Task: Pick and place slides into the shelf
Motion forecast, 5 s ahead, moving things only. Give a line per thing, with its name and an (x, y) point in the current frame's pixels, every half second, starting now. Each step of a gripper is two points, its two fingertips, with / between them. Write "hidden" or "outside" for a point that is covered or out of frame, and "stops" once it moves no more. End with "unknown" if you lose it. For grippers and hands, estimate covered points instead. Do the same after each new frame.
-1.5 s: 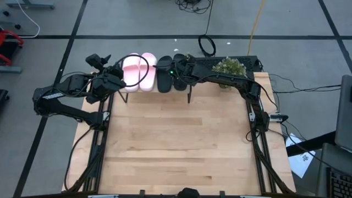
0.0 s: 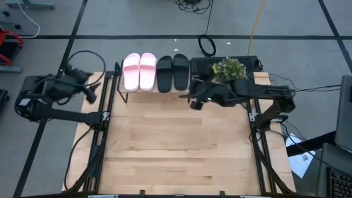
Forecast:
robot's left gripper: (96, 72)/(103, 81) (105, 99)/(107, 108) (118, 112)/(117, 120) (119, 110)/(118, 118) (110, 100)/(109, 109) (127, 114)/(123, 123) (131, 120)/(127, 130) (136, 126)/(132, 135) stops
robot's right gripper: (188, 85)/(191, 77) (209, 102)/(214, 95) (211, 119)/(213, 113) (218, 116)/(220, 110) (228, 114)/(228, 108) (230, 121)/(228, 114) (230, 120)/(229, 113) (228, 123)/(226, 116) (225, 124)/(223, 118) (229, 139)/(225, 132) (229, 140)/(225, 134)

